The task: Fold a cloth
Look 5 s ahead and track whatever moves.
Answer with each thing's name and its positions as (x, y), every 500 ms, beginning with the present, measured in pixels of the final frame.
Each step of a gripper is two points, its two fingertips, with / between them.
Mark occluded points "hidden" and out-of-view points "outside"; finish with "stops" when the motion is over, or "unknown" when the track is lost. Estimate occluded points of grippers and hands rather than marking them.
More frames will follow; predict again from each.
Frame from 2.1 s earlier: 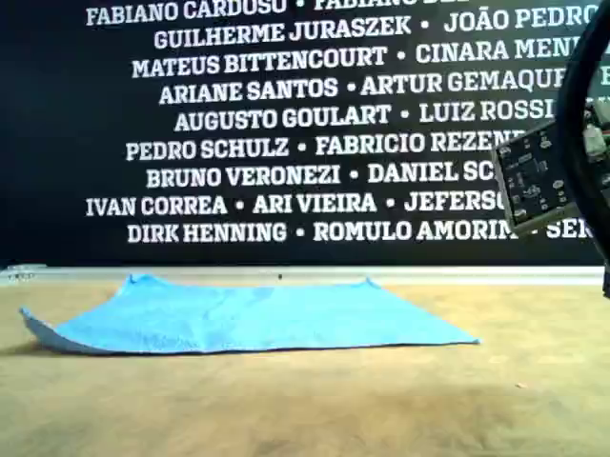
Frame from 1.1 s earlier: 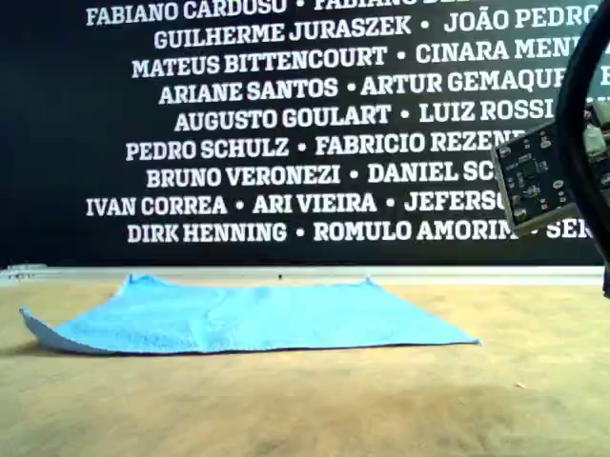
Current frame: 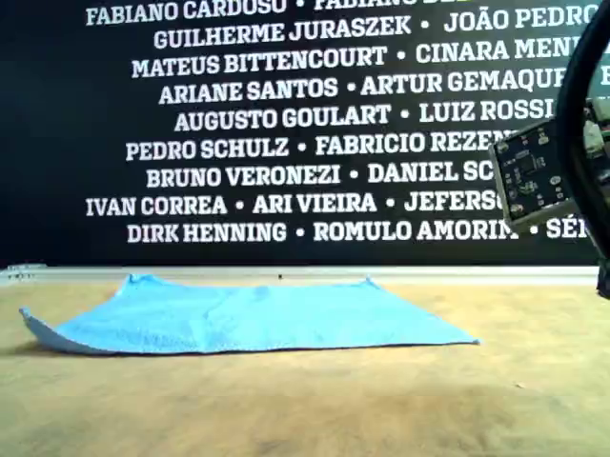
left gripper: outside outside outside outside outside outside (17, 349)/(66, 311) (24, 350)/(72, 312) (35, 350)/(83, 312) (46, 350)/(93, 312) (49, 350)/(94, 314)
right gripper: (600, 293)/(600, 282) (555, 280)/(548, 236) (550, 275)/(542, 218) (543, 224)/(537, 161) (516, 207)/(510, 153) (481, 303)/(472, 261) (473, 338)/(464, 299) (460, 350)/(452, 312) (445, 345)/(436, 309) (429, 341)/(421, 306) (425, 340)/(417, 307)

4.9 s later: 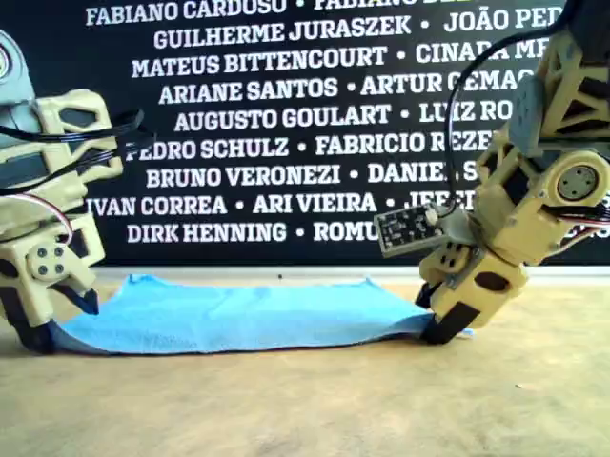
blue cloth: (250, 318) (250, 318) (250, 317) (256, 322) (263, 327) (248, 327) (259, 314) (261, 301) (267, 297) (269, 297) (268, 302)
left gripper: (49, 350)/(95, 312) (49, 350)/(90, 319) (51, 350)/(65, 336) (39, 354)/(52, 341) (27, 358)/(40, 346) (0, 329)/(10, 321) (44, 303)/(56, 291) (112, 280)/(118, 275) (144, 269)/(151, 265) (140, 283)/(147, 277) (139, 288)/(152, 273)
right gripper: (426, 340)/(417, 306) (422, 339)/(415, 313) (417, 336)/(416, 324) (425, 347)/(423, 334) (432, 358)/(430, 345) (437, 347)/(436, 332) (425, 294)/(423, 285) (408, 279)/(405, 272) (403, 282)/(401, 275) (417, 282)/(414, 275) (421, 280)/(416, 268)

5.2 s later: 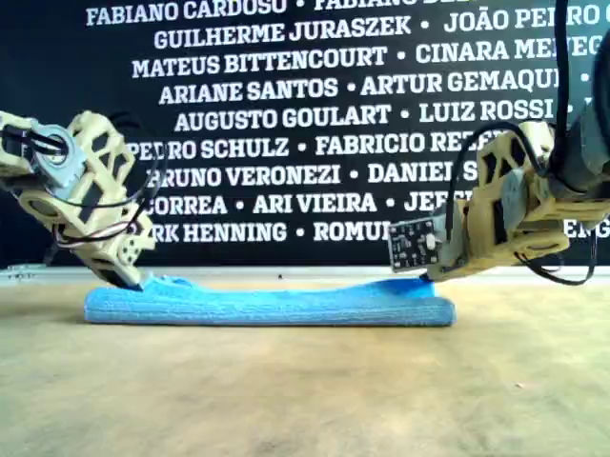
left gripper: (138, 290)/(153, 271) (139, 214)/(155, 187) (31, 97)/(66, 56) outside outside outside outside outside outside outside (102, 323)/(125, 272)
right gripper: (423, 280)/(417, 266) (423, 242)/(417, 222) (479, 118)/(472, 91) (492, 118)/(485, 86) (505, 118)/(498, 81) (517, 145)/(511, 100) (511, 175)/(505, 128) (505, 200)/(499, 142) (486, 239)/(478, 184) (462, 279)/(454, 232) (439, 319)/(430, 281)

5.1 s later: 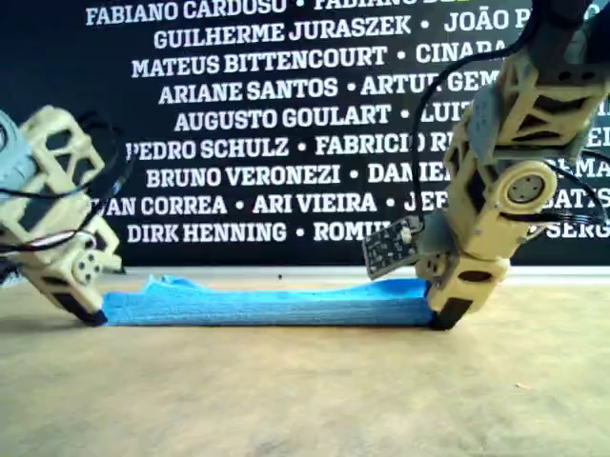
blue cloth: (270, 304) (273, 304) (274, 304) (276, 303) (267, 304) (256, 305) (245, 307) (236, 316) (227, 327) (223, 334) (227, 336)
left gripper: (102, 323)/(125, 272) (111, 320)/(134, 271) (115, 319)/(134, 278) (117, 319)/(127, 299) (95, 309)/(104, 297) (61, 306)/(70, 294) (24, 306)/(36, 293) (11, 314)/(29, 292) (4, 324)/(29, 292) (0, 288)/(24, 246) outside
right gripper: (435, 327)/(425, 290) (432, 325)/(422, 290) (432, 325)/(423, 294) (432, 325)/(427, 309) (429, 317)/(425, 306) (431, 313)/(428, 302) (436, 310)/(433, 299) (450, 316)/(443, 296) (467, 324)/(454, 294) (482, 289)/(467, 249) (498, 214)/(484, 165)

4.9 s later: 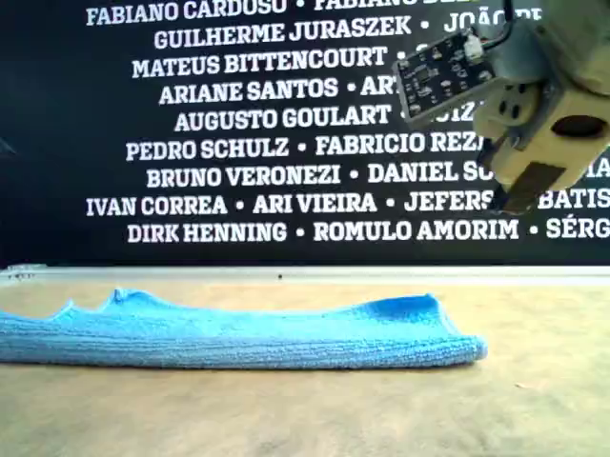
blue cloth: (227, 336) (227, 336) (227, 336) (227, 336) (227, 336) (226, 335) (221, 321) (181, 311) (139, 312) (131, 316) (131, 320)
right gripper: (494, 209)/(480, 162) (501, 201)/(489, 146) (498, 260)/(484, 206) (473, 349)/(455, 302) (450, 372)/(434, 335) (442, 362)/(436, 344) (386, 276)/(383, 267) (242, 222)/(238, 214) (81, 252)/(78, 243) (66, 269)/(60, 253) (87, 279)/(79, 254)

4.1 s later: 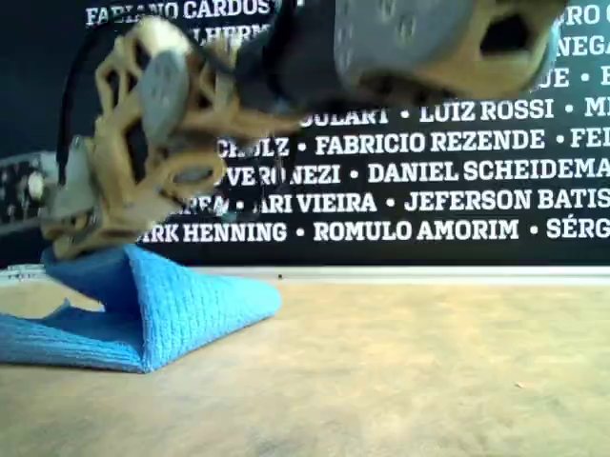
right gripper: (50, 261)/(46, 252) (70, 271)/(64, 253) (91, 281)/(83, 254) (108, 288)/(97, 255) outside outside outside outside outside (556, 143)/(550, 110) (588, 168)/(584, 152)

